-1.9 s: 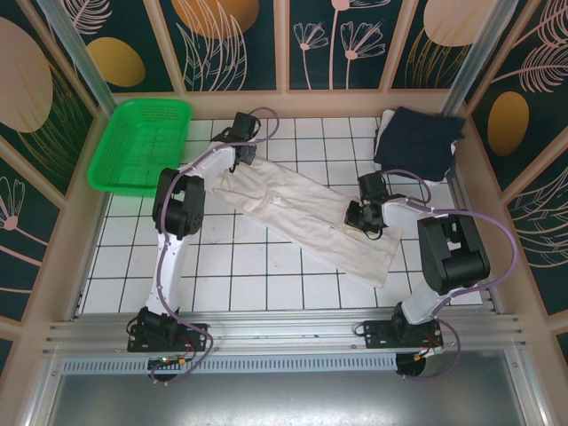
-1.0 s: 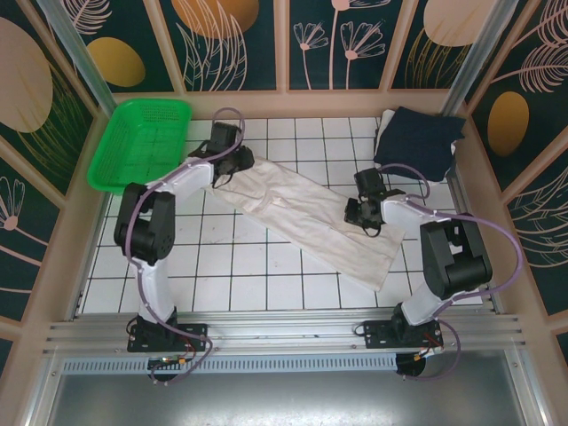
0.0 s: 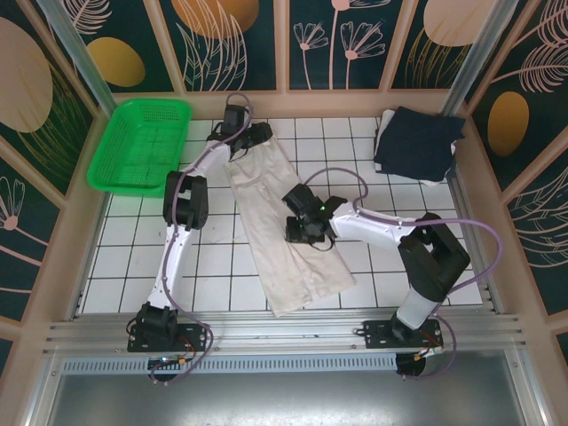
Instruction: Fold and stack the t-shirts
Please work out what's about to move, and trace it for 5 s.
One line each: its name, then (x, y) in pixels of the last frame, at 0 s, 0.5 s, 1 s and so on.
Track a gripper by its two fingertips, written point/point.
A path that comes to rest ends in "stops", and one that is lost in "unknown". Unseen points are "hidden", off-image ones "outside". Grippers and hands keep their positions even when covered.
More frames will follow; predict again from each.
white t-shirt: (284, 227) (282, 225) (284, 225) (304, 223) (304, 223) (304, 223) (304, 223) (304, 223) (305, 212) (305, 199) (305, 187)
left gripper: (270, 134)/(269, 137) (239, 111)/(236, 120) (228, 162)/(226, 170) (243, 162)/(242, 170) (258, 216)/(257, 224) (274, 269)/(272, 279) (273, 290)/(271, 301) (268, 304)/(267, 308) (271, 274)/(270, 277) (277, 234)/(275, 236) (281, 198)/(279, 200)
right gripper: (289, 238)/(291, 241) (277, 162)/(279, 168) (283, 166)/(285, 169) (319, 167)/(320, 170) (322, 219)/(324, 226) (325, 272)/(328, 281) (330, 292)/(333, 301) (335, 300)/(337, 304) (337, 270)/(338, 273) (338, 230)/(340, 233) (337, 194)/(339, 197)

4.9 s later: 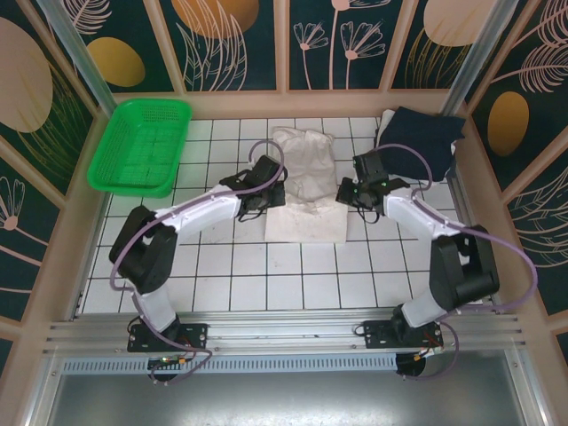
left gripper: (281, 202)/(280, 204) (278, 183)/(276, 185) (279, 168)/(277, 176) (276, 178)/(275, 185) (286, 178)/(285, 183) (288, 178)/(286, 182) (280, 195)/(278, 201) (277, 221)/(275, 229) (277, 230)/(276, 236) (275, 234)/(274, 237) (268, 236)/(268, 238)
right gripper: (339, 199)/(341, 201) (331, 177)/(333, 179) (335, 160)/(336, 166) (311, 181)/(311, 187) (314, 182)/(315, 186) (320, 194)/(321, 198) (329, 215)/(330, 221) (335, 224)/(336, 231) (335, 233)/(336, 238) (335, 236)/(336, 239) (340, 237)/(340, 239)

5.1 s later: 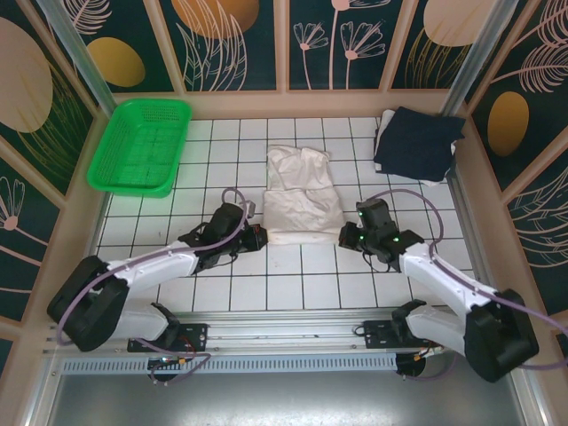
white t-shirt: (302, 197) (308, 202) (306, 203) (305, 200) (306, 198) (305, 198) (302, 197) (300, 196) (295, 213) (297, 212) (296, 221)
left gripper: (266, 236)/(266, 239) (268, 206)/(268, 208) (268, 185)/(268, 188) (266, 172)/(266, 175) (278, 166)/(277, 172) (284, 172)/(283, 178) (281, 183)/(279, 188) (277, 193)/(276, 198) (300, 170)/(299, 173) (278, 174)/(276, 183) (277, 200)/(276, 205)
right gripper: (341, 237)/(341, 240) (342, 200)/(342, 203) (340, 177)/(340, 179) (338, 163)/(339, 166) (334, 162)/(335, 168) (327, 172)/(329, 178) (321, 186)/(322, 191) (315, 200)/(316, 204) (297, 237)/(298, 241) (319, 196)/(321, 203) (315, 220)/(316, 225)

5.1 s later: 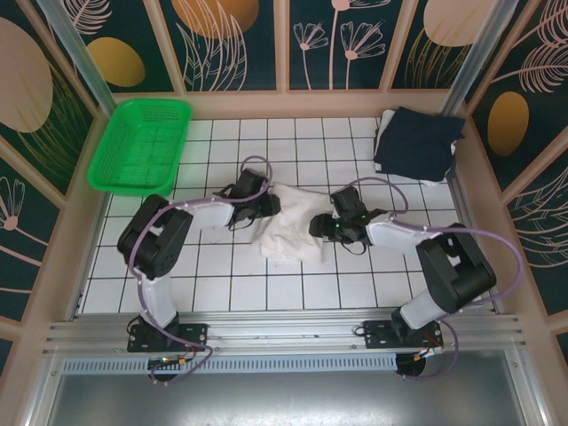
white t-shirt: (296, 223) (296, 222) (295, 222) (295, 219) (300, 209) (329, 185) (389, 151) (408, 146) (417, 147) (423, 147) (423, 147)
left gripper: (278, 207)/(277, 210) (284, 201)/(283, 205) (284, 202)/(283, 206) (283, 202)/(283, 206) (278, 199)/(277, 204) (266, 190)/(264, 200) (261, 193)/(259, 204) (261, 193)/(259, 204) (263, 192)/(261, 203) (266, 190)/(264, 201) (269, 189)/(267, 199)
right gripper: (312, 228)/(313, 233) (314, 225)/(316, 231) (316, 227)/(320, 232) (315, 221)/(317, 224) (316, 201)/(318, 204) (337, 176)/(340, 177) (391, 135)/(393, 137) (418, 143)/(420, 145) (436, 151)/(438, 154) (443, 146)/(445, 151) (441, 144)/(444, 155)

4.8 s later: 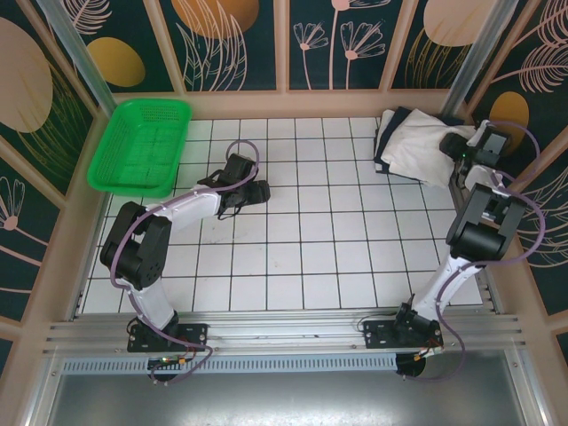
left gripper: (268, 189)/(266, 200) (270, 188)/(268, 199) (269, 189)/(267, 201) (267, 190)/(265, 202) (265, 192)/(263, 204) (263, 194)/(261, 206) (262, 194)/(260, 206) (262, 194)/(260, 206) (262, 194)/(260, 206) (263, 187)/(262, 199) (203, 194)/(230, 193)
right gripper: (444, 142)/(446, 152) (438, 146)/(441, 160) (381, 115)/(388, 124) (378, 115)/(386, 121) (378, 117)/(383, 121) (378, 120)/(382, 123) (377, 121)/(381, 125) (393, 132)/(396, 141) (409, 133)/(412, 140) (405, 131)/(413, 139) (392, 156)/(421, 165)

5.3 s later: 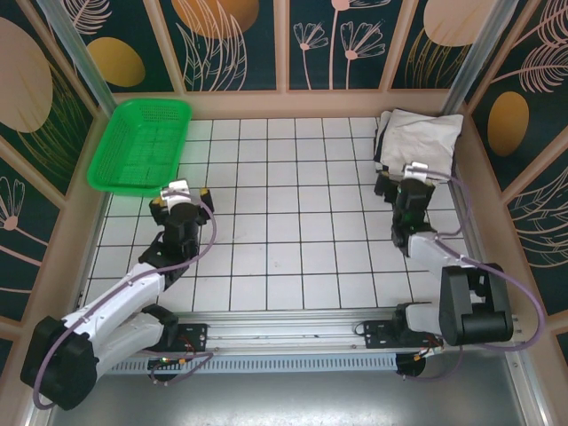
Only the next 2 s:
left gripper: (157, 201)/(205, 191) (147, 211)/(194, 204) (147, 203)/(191, 194) (138, 203)/(183, 193) (142, 201)/(187, 193)
right gripper: (383, 175)/(428, 184) (388, 191)/(431, 201) stops

